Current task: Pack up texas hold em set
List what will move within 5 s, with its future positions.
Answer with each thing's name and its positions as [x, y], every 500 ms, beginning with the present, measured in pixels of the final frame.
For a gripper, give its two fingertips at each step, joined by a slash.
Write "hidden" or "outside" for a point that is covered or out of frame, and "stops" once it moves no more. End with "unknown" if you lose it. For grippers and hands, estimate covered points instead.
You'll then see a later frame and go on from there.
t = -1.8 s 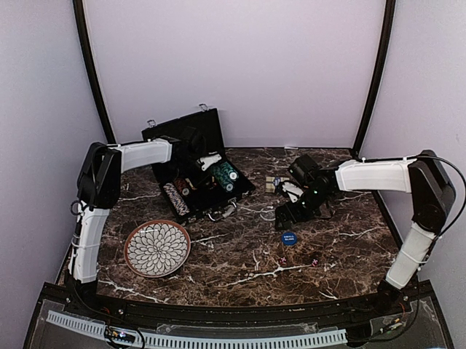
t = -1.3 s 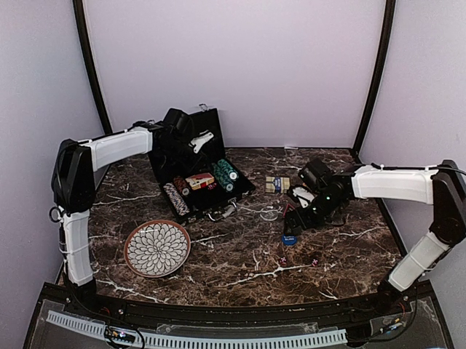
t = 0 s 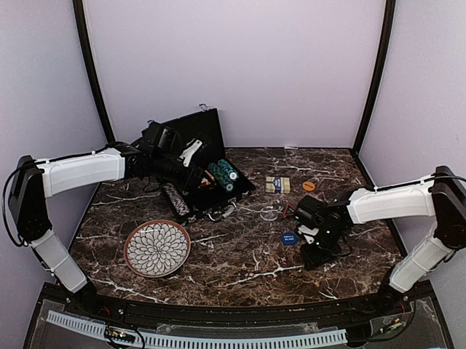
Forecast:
robot's left gripper: [203, 176]/[214, 185] [203, 176]/[214, 185] [202, 176]/[214, 184] [188, 169]/[203, 174] [174, 168]/[190, 171] [175, 177]/[191, 180] [179, 177]/[194, 181] [182, 184]/[197, 188] [185, 187]/[200, 192] [189, 189]/[204, 195] [204, 208]/[219, 216]
robot's right gripper: [307, 268]/[317, 264] [304, 263]/[309, 261] [294, 250]/[299, 248] [240, 198]/[245, 196] [211, 182]/[215, 180] [212, 189]/[216, 188] [237, 217]/[241, 216] [244, 243]/[248, 240] [244, 245]/[249, 242] [243, 245]/[251, 240] [262, 224]/[273, 221]

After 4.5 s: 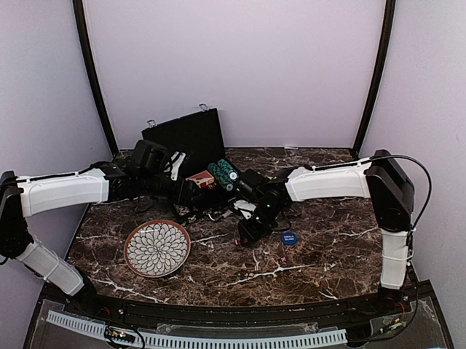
robot's left gripper: [189, 189]/[204, 195] [204, 208]/[219, 216] [224, 225]/[237, 236] [230, 233]/[245, 240] [232, 237]/[242, 242] [237, 238]/[241, 240] [235, 221]/[238, 224] [209, 190]/[212, 193] [208, 179]/[210, 182] [205, 185]/[208, 188] [204, 184]/[206, 187]
robot's right gripper: [243, 245]/[251, 240] [262, 224]/[273, 221] [275, 223]/[286, 220] [276, 224]/[287, 222] [277, 226]/[288, 224] stops

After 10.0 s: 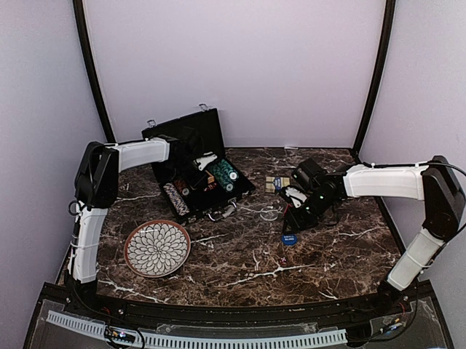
robot's left gripper: [206, 186]/[207, 187] [209, 186]/[210, 187] [207, 188]/[208, 190] [205, 186]/[207, 187] [204, 185]/[206, 186] [204, 185]/[205, 186] [207, 183]/[208, 184] [225, 190]/[231, 199] [260, 225]/[266, 244] [276, 245]/[280, 264] [283, 251]/[285, 265]
robot's right gripper: [284, 232]/[295, 229] [284, 233]/[294, 230] [283, 233]/[294, 230] [283, 234]/[294, 231] [284, 234]/[294, 231] [284, 234]/[294, 231] [284, 234]/[294, 231] [286, 226]/[301, 222] [302, 212]/[326, 212] [308, 211]/[331, 213] [308, 213]/[331, 215]

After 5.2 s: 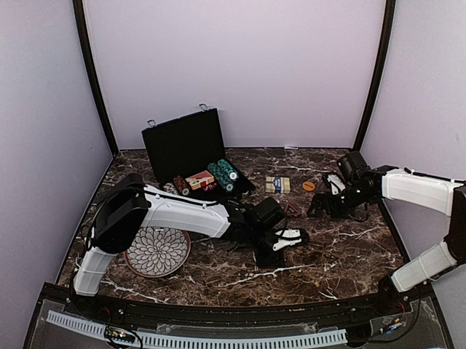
robot's left gripper: [282, 255]/[284, 266] [284, 259]/[284, 264] [268, 233]/[270, 237] [216, 183]/[218, 186] [199, 187]/[201, 189] [200, 183]/[202, 185] [199, 185]/[201, 187] [199, 188]/[201, 191] [198, 186]/[201, 189] [197, 186]/[202, 190] [202, 182]/[207, 187]

